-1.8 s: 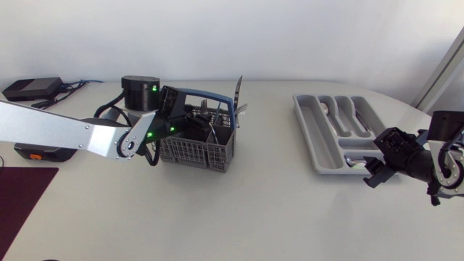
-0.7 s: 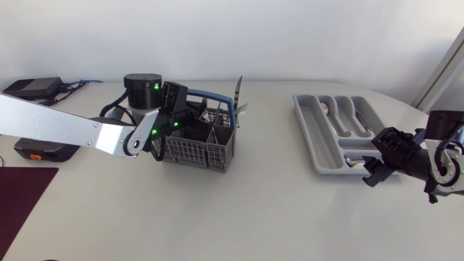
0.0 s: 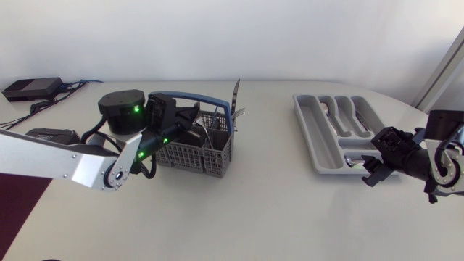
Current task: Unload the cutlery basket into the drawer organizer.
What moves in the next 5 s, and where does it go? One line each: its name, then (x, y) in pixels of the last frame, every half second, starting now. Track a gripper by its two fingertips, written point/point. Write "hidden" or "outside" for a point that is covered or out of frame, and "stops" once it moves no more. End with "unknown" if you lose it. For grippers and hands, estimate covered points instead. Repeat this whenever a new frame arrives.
grey cutlery basket with blue handle: (191, 141) (192, 144) (188, 145) (184, 144) (181, 143) (178, 143) (171, 145) stops
silver fork: (206, 133) (205, 135) (201, 135) (196, 133) (191, 131) (186, 129) (181, 130) (185, 139) stops
robot's left gripper: (200, 110)/(200, 110) (201, 115)/(201, 115) (199, 116)/(199, 116) (185, 111)/(185, 111) (179, 108)/(179, 108) (174, 111)/(175, 111) (168, 113)/(168, 113) (164, 120)/(173, 123) (136, 110)/(153, 117) (153, 125)/(170, 137) (156, 111)/(174, 124)
robot's right gripper: (361, 159)/(375, 146) (358, 164)/(372, 151) (357, 164)/(371, 151) (353, 164)/(367, 151) (353, 164)/(367, 151) (353, 165)/(366, 151) (350, 165)/(363, 151) (350, 165)/(363, 151) (348, 157)/(362, 142) (338, 161)/(352, 145) (338, 168)/(351, 151)

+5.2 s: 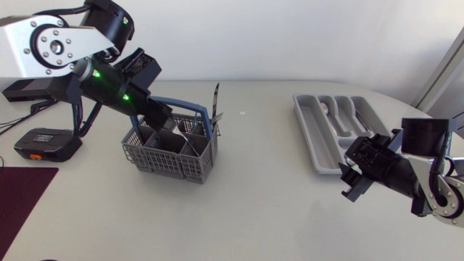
silver fork: (186, 141) (186, 141) (187, 140) (187, 138) (183, 121) (198, 115) (228, 121) (259, 140) (267, 145) (269, 147) (272, 148)
robot's left gripper: (155, 111)/(172, 123) (164, 116)/(178, 125) (172, 116)/(174, 118) (180, 111)/(180, 111) (178, 97)/(178, 97) (163, 42)/(163, 42) (205, 81)/(205, 81) (238, 109)/(238, 109) (252, 122)/(252, 122) stops
robot's right gripper: (338, 166)/(353, 149) (339, 166)/(353, 149) (343, 166)/(358, 149) (346, 168)/(361, 152) (346, 170)/(361, 153) (352, 167)/(369, 150) (340, 153)/(358, 134) (298, 155)/(313, 134) (266, 158)/(279, 138) (258, 156)/(267, 143) (261, 148)/(262, 147)

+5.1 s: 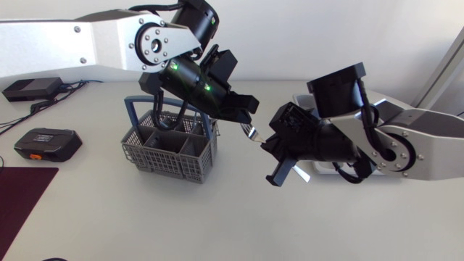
grey cutlery basket with blue handle: (170, 145) (170, 145) (170, 145) (170, 145) (170, 145) (170, 145) (170, 145) (170, 145) (170, 145) (180, 143) (196, 141)
silver fork: (273, 149) (285, 150) (320, 140) (346, 120) (350, 106) (349, 112) (344, 119) stops
robot's left gripper: (251, 123)/(251, 123) (243, 106)/(259, 109) (208, 77)/(230, 77) (175, 97)/(196, 104) (158, 108)/(179, 119) (148, 98)/(171, 109) (127, 108)/(150, 120) (95, 126)/(119, 135) (105, 149)/(124, 154) (122, 150)/(136, 154) (147, 150)/(154, 152)
robot's right gripper: (262, 148)/(262, 148) (265, 153)/(266, 152) (316, 143)/(316, 143) (342, 112)/(342, 112) (342, 104)/(342, 104) (346, 112)/(346, 112) (344, 116)/(353, 115) (314, 100)/(329, 96) (258, 109)/(271, 104) (233, 118)/(236, 116) (232, 117)/(232, 117)

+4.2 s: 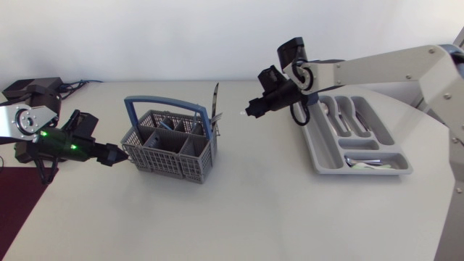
grey cutlery basket with blue handle: (170, 145) (186, 142) (202, 140) (215, 138) (215, 137) (215, 137) (216, 138) (219, 143) (219, 147) stops
robot's left gripper: (113, 153)/(130, 158) (129, 151)/(139, 153) (161, 147)/(167, 150) (174, 139)/(181, 141) (166, 134)/(173, 137) (167, 152)/(171, 154) (182, 151)/(182, 151) (184, 141)/(184, 141) (192, 130)/(192, 130) (164, 128)/(164, 128) (185, 174)/(185, 174)
robot's right gripper: (248, 113)/(257, 109) (231, 118)/(232, 117) (241, 119)/(241, 119) (263, 134)/(263, 134) (270, 119)/(270, 119) (256, 113)/(256, 113) (252, 115)/(252, 115) (255, 141)/(255, 141) (252, 168)/(252, 168) (269, 132)/(269, 132) (255, 108)/(255, 108)

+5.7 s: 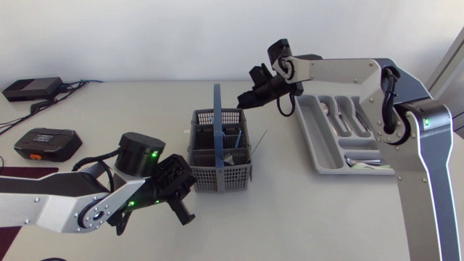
grey cutlery basket with blue handle: (219, 149) (209, 144) (209, 144) (208, 145) (207, 148) (206, 154) (204, 156) (200, 158) (198, 159) (199, 159) (205, 156)
robot's left gripper: (196, 182)/(196, 182) (184, 172)/(185, 172) (172, 161)/(172, 161) (172, 161)/(172, 161) (171, 162)/(171, 162) (173, 165)/(173, 165) (178, 173)/(178, 174) (165, 176)/(165, 177) (165, 195)/(165, 195) (166, 184)/(167, 184) (166, 171)/(166, 171)
robot's right gripper: (238, 109)/(238, 109) (239, 124)/(239, 124) (232, 107)/(232, 107) (227, 123)/(227, 123) (225, 144)/(225, 144) (249, 114)/(249, 114) (242, 117)/(242, 117) (232, 127)/(232, 127) (231, 117)/(231, 117) (229, 123)/(229, 123) (246, 140)/(246, 140)

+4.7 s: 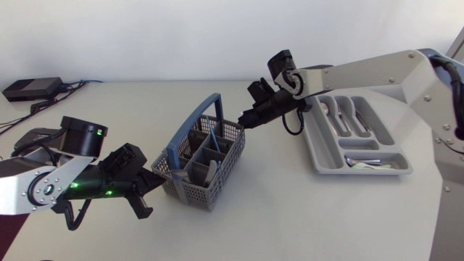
grey cutlery basket with blue handle: (199, 158) (208, 154) (217, 151) (221, 148) (217, 148) stops
robot's left gripper: (165, 181)/(165, 182) (170, 163)/(170, 163) (182, 145)/(182, 145) (184, 134)/(184, 134) (181, 132)/(181, 132) (178, 128)/(179, 128) (157, 122)/(158, 124) (139, 122)/(142, 125) (144, 130)/(147, 134) (147, 132)/(150, 136) (150, 135)/(153, 139)
robot's right gripper: (235, 129)/(235, 129) (256, 150)/(256, 150) (262, 161)/(262, 161) (260, 152)/(260, 152) (256, 153)/(256, 153) (259, 157)/(259, 157) (279, 138)/(284, 135) (257, 139)/(264, 134) (230, 154)/(238, 149) (229, 140)/(238, 135) (231, 133)/(240, 130)

